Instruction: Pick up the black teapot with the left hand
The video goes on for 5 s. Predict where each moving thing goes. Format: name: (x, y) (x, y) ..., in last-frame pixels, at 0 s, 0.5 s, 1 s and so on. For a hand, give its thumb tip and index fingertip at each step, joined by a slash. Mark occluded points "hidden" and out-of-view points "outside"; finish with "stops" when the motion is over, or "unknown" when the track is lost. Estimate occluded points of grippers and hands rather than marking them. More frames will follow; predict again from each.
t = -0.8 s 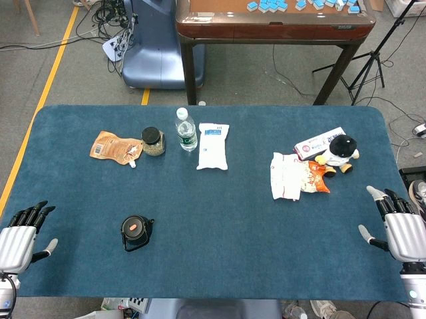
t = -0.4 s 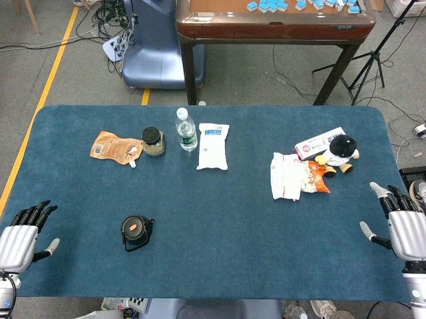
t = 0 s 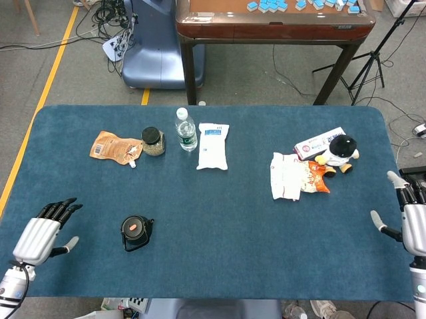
black teapot: (136, 232) (136, 232) (136, 232) (136, 232) (135, 226) (133, 213) (132, 202) stops
left robot hand: (77, 237)/(82, 205) (109, 243)/(121, 206) (127, 249)/(144, 212) (140, 253)/(159, 216) (134, 245)/(151, 208) (126, 231)/(140, 193) (118, 220)/(129, 183) (114, 222)/(122, 187) (119, 229)/(124, 199) (122, 229)/(127, 203) (124, 230)/(128, 205)
right robot hand: (372, 211)/(389, 172) (373, 211)/(390, 172) (375, 213)/(392, 174) (377, 216)/(394, 177) (378, 217)/(396, 179) (379, 218)/(397, 180) (379, 217)/(396, 178) (376, 212)/(393, 173) (376, 212)/(393, 172) (379, 214)/(396, 175) (380, 215)/(398, 176)

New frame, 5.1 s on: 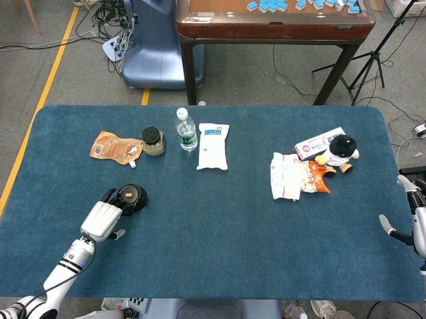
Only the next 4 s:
black teapot: (132, 199) (132, 201) (132, 202) (132, 203) (132, 205) (132, 212) (121, 219) (114, 215) (114, 213)
left robot hand: (124, 231)/(128, 206) (126, 234)/(132, 212) (127, 233)/(131, 212) (129, 233)/(131, 213) (136, 235)/(131, 213) (146, 224)/(132, 212) (134, 214)/(123, 211) (120, 207)/(112, 206) (119, 207)/(112, 205)
right robot hand: (381, 215)/(399, 176) (382, 216)/(400, 177) (383, 217)/(401, 178) (384, 218)/(403, 180) (385, 218)/(404, 180) (387, 219)/(407, 180) (383, 218)/(403, 179) stops

